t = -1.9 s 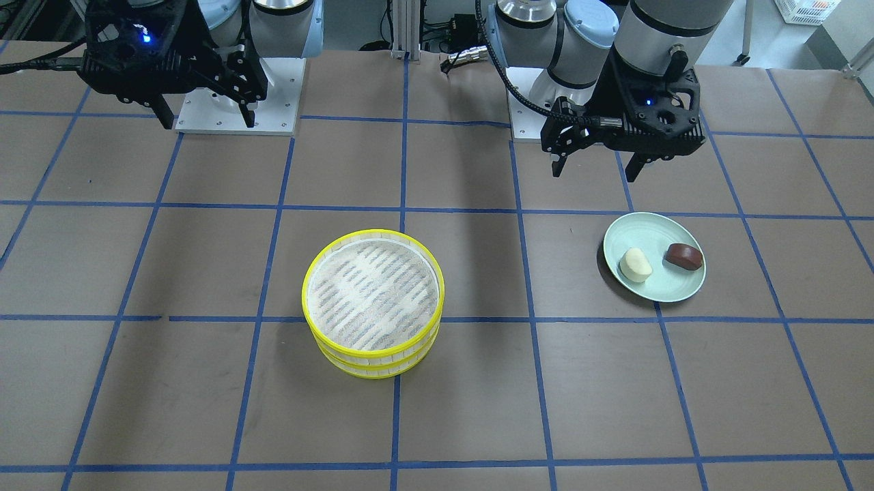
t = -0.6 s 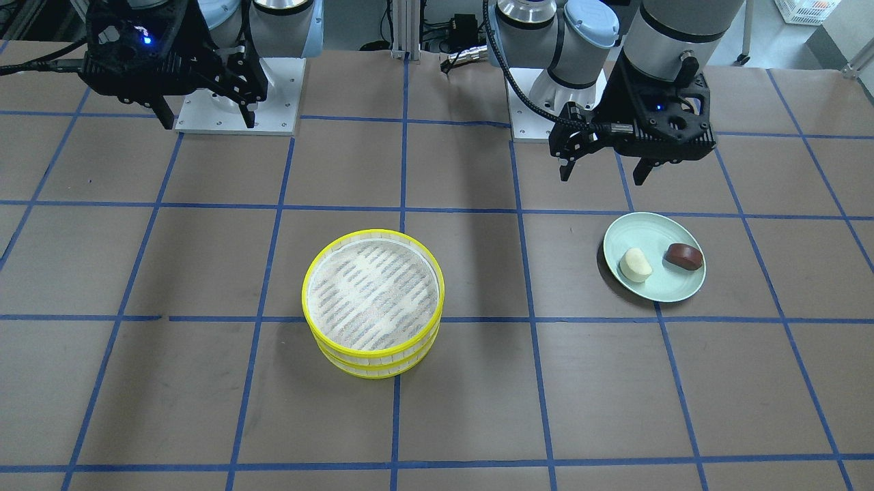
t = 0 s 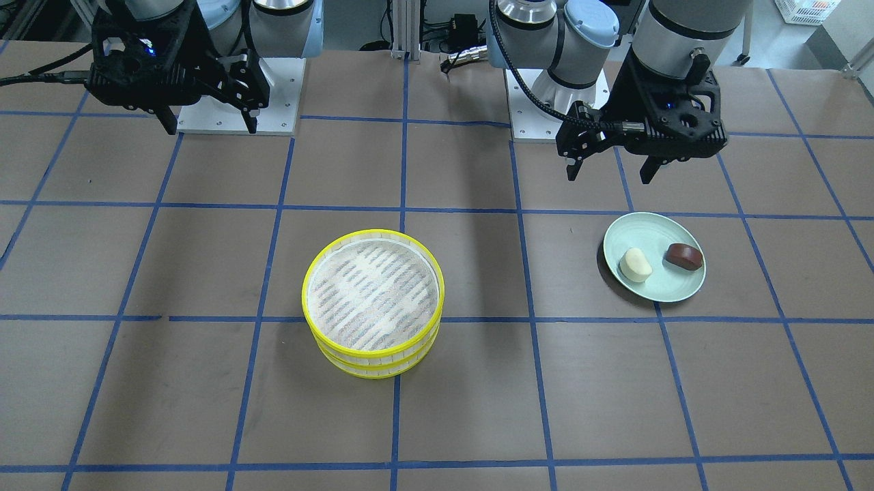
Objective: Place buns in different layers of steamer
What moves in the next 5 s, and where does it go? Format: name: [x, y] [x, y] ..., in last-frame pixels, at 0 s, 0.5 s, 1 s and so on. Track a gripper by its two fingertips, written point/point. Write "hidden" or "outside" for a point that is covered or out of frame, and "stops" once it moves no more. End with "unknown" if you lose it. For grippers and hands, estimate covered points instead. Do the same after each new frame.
yellow-rimmed steamer layer: [373, 297] [373, 297] [373, 297] [375, 297] [378, 298] [377, 296] [351, 277] [291, 230] [273, 197] [256, 163] [241, 149]
white bun: [635, 265] [635, 265] [635, 265] [635, 265] [635, 265] [635, 265] [635, 265] [633, 265] [628, 267] [622, 268] [569, 276]
robot's left gripper: [640, 180]/[573, 177] [641, 181]/[575, 178] [685, 208]/[626, 206] [686, 235]/[634, 236] [677, 250]/[631, 253] [666, 255]/[625, 259] [661, 263]/[622, 266] [648, 265]/[628, 267] [659, 266]/[652, 266] [645, 264]/[641, 265] [564, 276]/[559, 277]
robot's right gripper: [252, 132]/[179, 133] [254, 158]/[186, 158] [310, 239]/[242, 241] [340, 291]/[283, 292] [340, 294]/[287, 295] [320, 297]/[308, 297] [284, 275]/[279, 275] [195, 203]/[189, 202] [171, 150]/[165, 150] [171, 145]/[164, 145] [153, 140]/[146, 139]

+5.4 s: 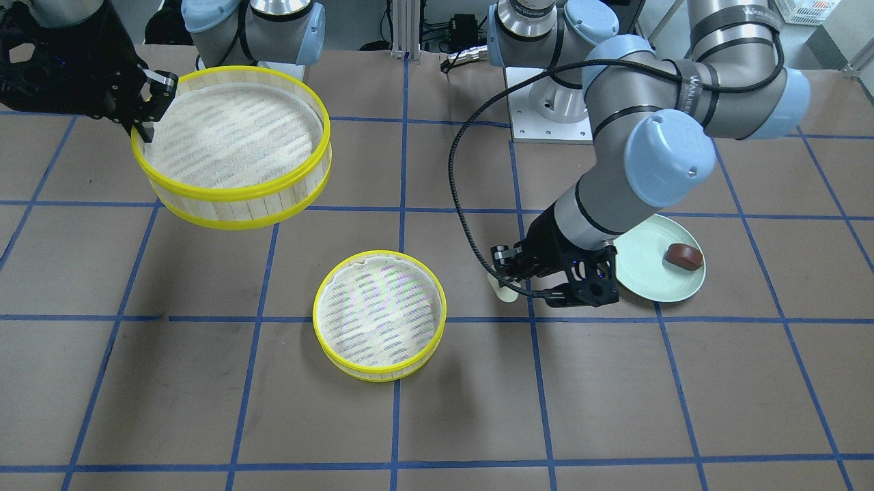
yellow-rimmed steamer layer: [232, 147] [230, 148] [227, 149] [224, 150] [221, 151] [233, 167] [277, 218] [316, 253] [352, 280] [383, 303] [384, 304]
white bun: [504, 286] [461, 293] [417, 300] [408, 309] [407, 318] [407, 321] [407, 321] hidden hidden hidden hidden
robot's left gripper: [495, 280]/[490, 280] [426, 281]/[422, 281] [410, 298]/[405, 298] [416, 305]/[387, 306] [428, 302]/[380, 304] [474, 309]/[423, 314] [558, 301]/[505, 307] [649, 278]/[594, 279] [700, 255]/[649, 245] [716, 244]/[670, 228] [723, 253]/[678, 236]
robot's right gripper: [149, 139]/[142, 139] [146, 138]/[139, 138] [144, 138]/[137, 138] [145, 139]/[138, 139] [138, 141]/[131, 140] [138, 142]/[132, 142] [182, 196]/[176, 196] [273, 278]/[268, 278] [300, 298]/[294, 298] [310, 300]/[305, 301] [313, 304]/[308, 304]

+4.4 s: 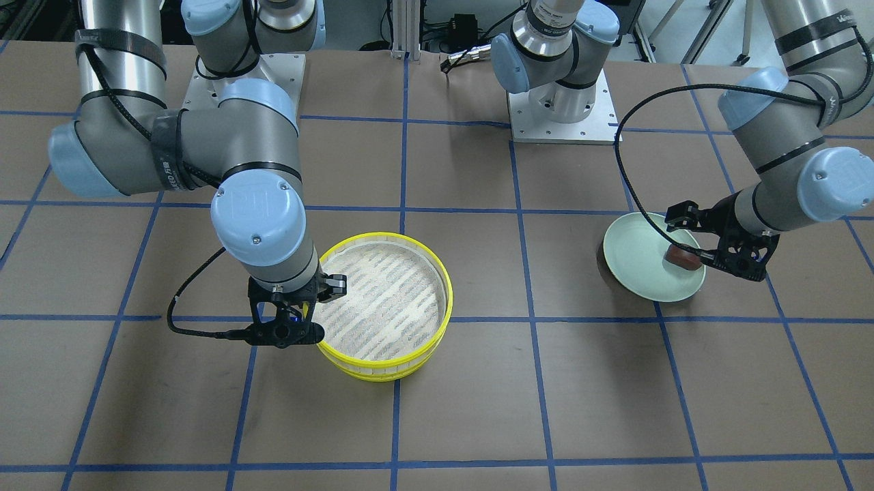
brown bun: [683, 256] [683, 256] [683, 256] [683, 256] [683, 256] [682, 256] [680, 256] [669, 260] [646, 261] [590, 262] [505, 264]
robot's left gripper: [716, 244]/[669, 228] [725, 251]/[679, 234] [708, 262]/[665, 246] [705, 264]/[663, 247] [701, 265]/[660, 249] [698, 264]/[662, 250] [682, 261]/[668, 256] [673, 268]/[667, 266] [658, 268]/[654, 267] [611, 270]/[607, 269] [519, 276]/[514, 275]
robot's right gripper: [309, 301]/[304, 301] [313, 304]/[308, 304] [312, 304]/[307, 304] [312, 300]/[307, 300] [318, 292]/[297, 293] [313, 246]/[246, 246] [267, 165]/[192, 161] [253, 143]/[179, 136] [257, 139]/[185, 133] stops

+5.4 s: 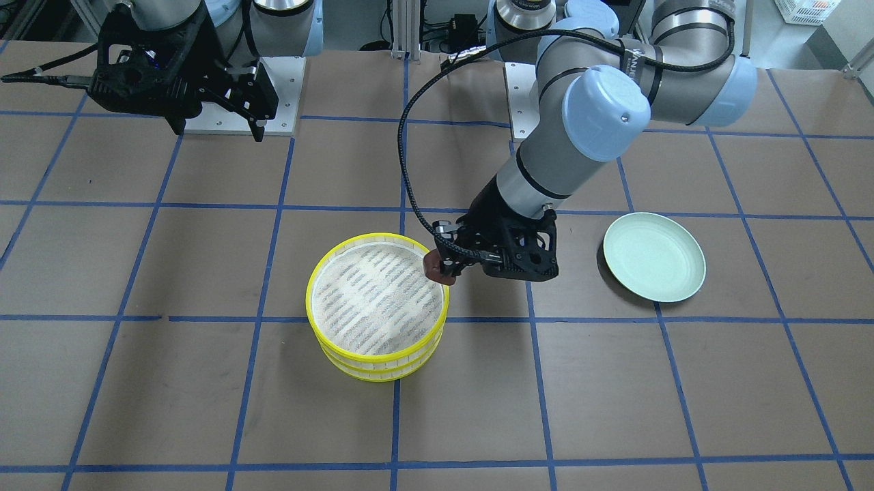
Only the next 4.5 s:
brown bun: [438, 266] [403, 281] [396, 307] [392, 307] stops
robot's left gripper: [453, 271]/[448, 271] [401, 279]/[396, 279] [395, 288]/[376, 286] [423, 289]/[369, 283] [518, 301]/[462, 296] [630, 253]/[568, 254] [677, 172]/[609, 177] [660, 163]/[591, 163] [644, 165]/[576, 161] [644, 165]/[576, 161]

